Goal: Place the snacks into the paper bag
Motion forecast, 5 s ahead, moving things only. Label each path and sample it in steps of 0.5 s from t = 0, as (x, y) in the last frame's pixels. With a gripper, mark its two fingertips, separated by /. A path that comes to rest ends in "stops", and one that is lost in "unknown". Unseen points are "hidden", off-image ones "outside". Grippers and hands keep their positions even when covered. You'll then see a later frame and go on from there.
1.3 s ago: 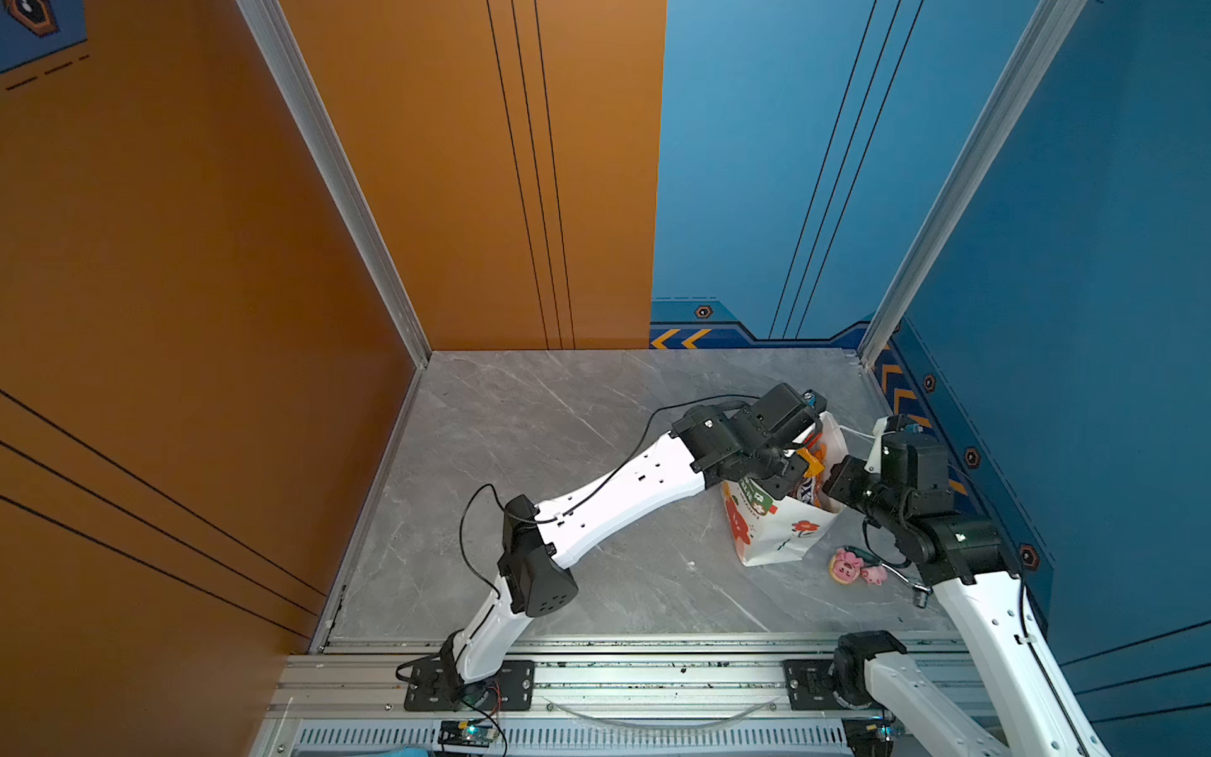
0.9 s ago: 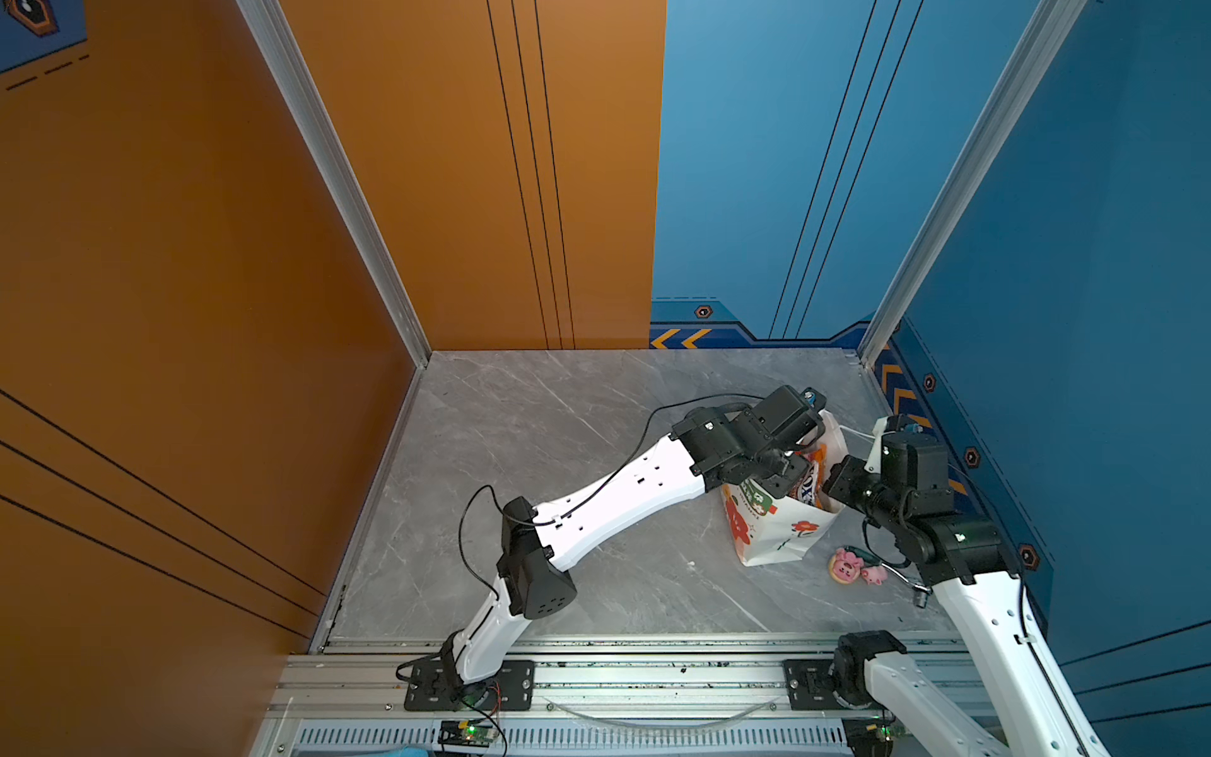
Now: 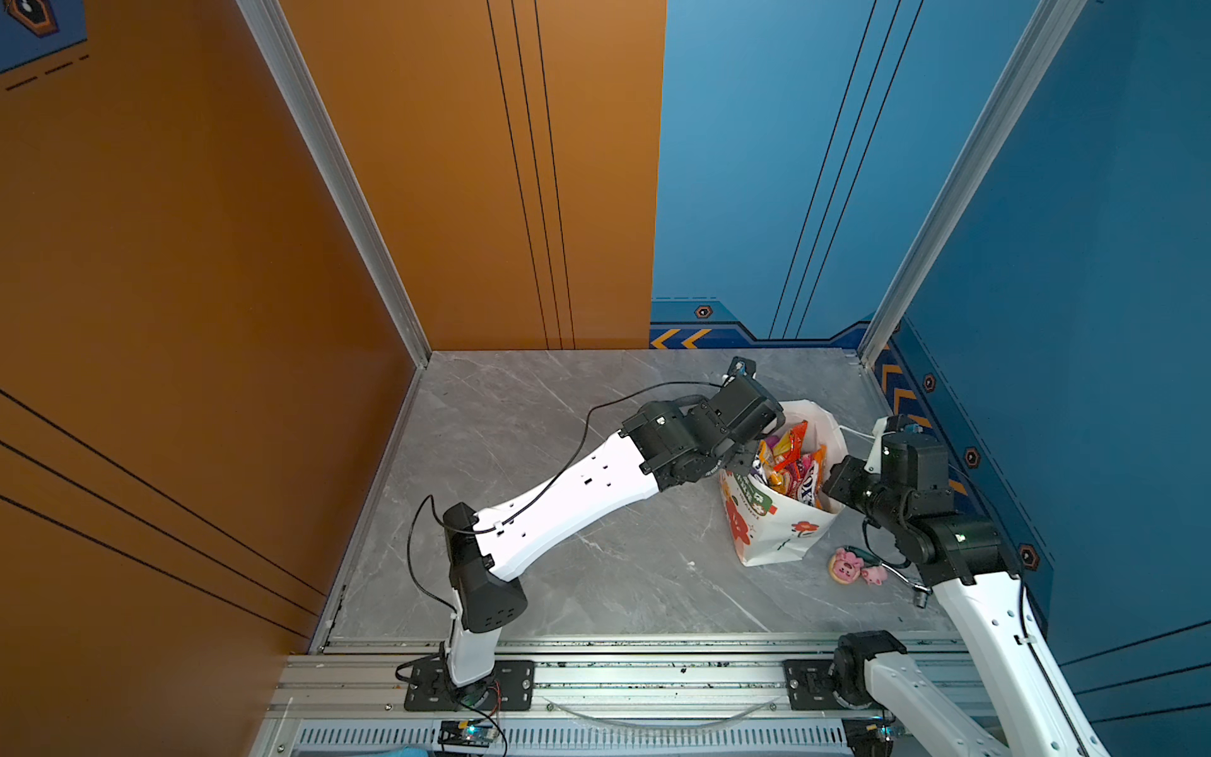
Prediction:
white floral paper bag: (781, 486) (781, 486) (781, 486) (778, 484) (741, 467) (689, 456) (665, 464) stops
orange snack packet: (791, 450) (791, 450) (791, 450) (787, 448) (752, 432) (702, 421) (675, 430) stops
robot's left gripper: (716, 428)/(748, 439) (722, 439)/(743, 446) (733, 448)/(742, 451) (740, 451)/(740, 452) (716, 429)/(716, 429) (637, 409)/(637, 409) (630, 425)/(630, 425) (632, 426)/(633, 426) (625, 419)/(644, 419) (584, 405)/(626, 405) (487, 455)/(541, 445)
robot's right gripper: (834, 469)/(836, 470) (834, 469)/(836, 470) (834, 468)/(836, 469) (832, 467)/(834, 468) (792, 451)/(793, 451) (716, 428)/(717, 428) (691, 438)/(692, 438) (690, 442)/(694, 442) (696, 421)/(721, 423) (731, 403)/(770, 408) (830, 423)/(879, 442)

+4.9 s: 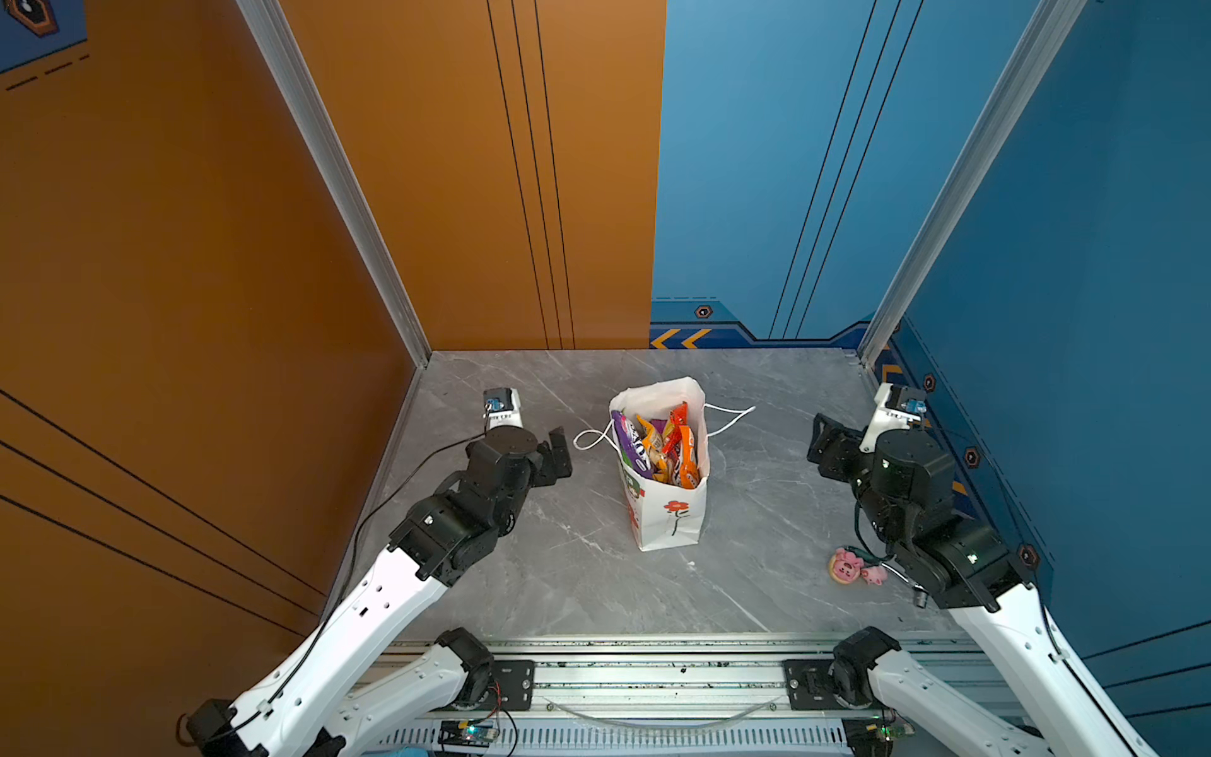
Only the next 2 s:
robot's left gripper: (506, 439)/(561, 432) (447, 486)/(497, 467) (473, 473)/(518, 473) (471, 456)/(516, 455) (473, 456)/(517, 454)
robot's right gripper: (816, 417)/(862, 429) (803, 449)/(857, 467) (777, 444)/(828, 449) (802, 451)/(851, 459) (795, 453)/(843, 461)

